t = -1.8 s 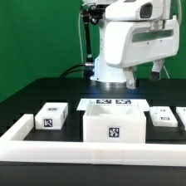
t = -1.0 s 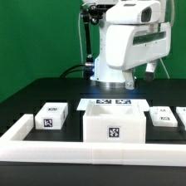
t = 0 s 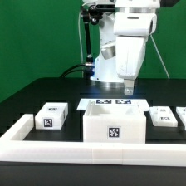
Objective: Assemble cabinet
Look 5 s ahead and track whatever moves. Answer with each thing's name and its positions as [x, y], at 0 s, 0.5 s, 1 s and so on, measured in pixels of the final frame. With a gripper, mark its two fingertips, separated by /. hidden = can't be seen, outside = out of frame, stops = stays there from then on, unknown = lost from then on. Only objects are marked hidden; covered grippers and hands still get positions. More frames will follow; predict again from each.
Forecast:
white open cabinet body: [115, 123] [115, 123] [115, 123] [115, 123] [115, 123] [114, 123] [113, 124] [125, 126] [145, 129] [162, 131] [167, 131]
robot gripper: [128, 95]/[131, 86] [127, 104]/[130, 95] [126, 114]/[128, 103] [126, 121]/[127, 110] [127, 123]/[128, 114] [127, 120]/[127, 116] [127, 119]/[127, 117] [138, 121]/[138, 119] [157, 124]/[157, 122] [173, 127]/[172, 125] [179, 128]/[178, 126]

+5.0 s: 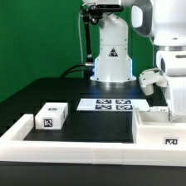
robot gripper: [179, 128]/[178, 126] [178, 128]/[177, 126] [179, 128]/[175, 122] [179, 129]/[173, 119] [179, 118]/[172, 107] [180, 101]/[173, 92] [181, 102]/[174, 93] outside outside outside outside

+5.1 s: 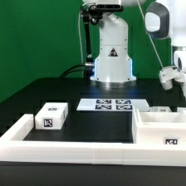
white cabinet door panel: [184, 117] [182, 102] [175, 97] [172, 98] [170, 100] [168, 101] [168, 102] [167, 100] [167, 101] [166, 102] [166, 102]
robot gripper: outside [181, 92]/[180, 90] [175, 93]/[174, 91] [172, 93]/[170, 91] [170, 95]/[169, 93] [167, 96]/[167, 94] [167, 97]/[166, 95] [167, 95]/[166, 93] [167, 96]/[166, 93] [165, 98]/[164, 95] [165, 98]/[164, 95]

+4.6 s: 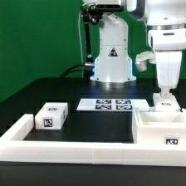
robot gripper: [165, 98]/[164, 96] [165, 97]/[165, 95] [166, 97]/[165, 94] [167, 97]/[166, 95] [168, 98]/[167, 95] [169, 97]/[168, 95] [169, 97]/[168, 94] [168, 97]/[167, 95] stops

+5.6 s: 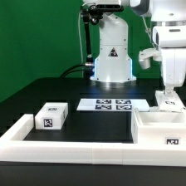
white cabinet door panel: [169, 101] [172, 106] [173, 110] [175, 113] [179, 118] stops
robot gripper: [169, 97]/[168, 94] [172, 101]/[170, 99] [173, 104]/[172, 102] [176, 108]/[173, 104] [180, 113]/[176, 106] [178, 109]/[173, 101] [173, 102]/[168, 93] [170, 97]/[164, 88] [172, 102]/[167, 93] [172, 104]/[167, 95] [167, 113]/[163, 104]

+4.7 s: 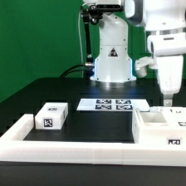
white cabinet door panel: [164, 117] [164, 117] [164, 117] [164, 116] [164, 116] [156, 108] [149, 101] [147, 98] [149, 97] [149, 98] [148, 99]
robot gripper: [168, 107]/[164, 98] [166, 117]/[162, 108] [166, 119]/[163, 111] [165, 115]/[164, 112] [165, 115]/[164, 112] [158, 107]/[157, 104] [150, 99]/[150, 96] [149, 96]/[148, 94] [151, 94]/[151, 92] [151, 96]/[150, 93] [150, 97]/[149, 95]

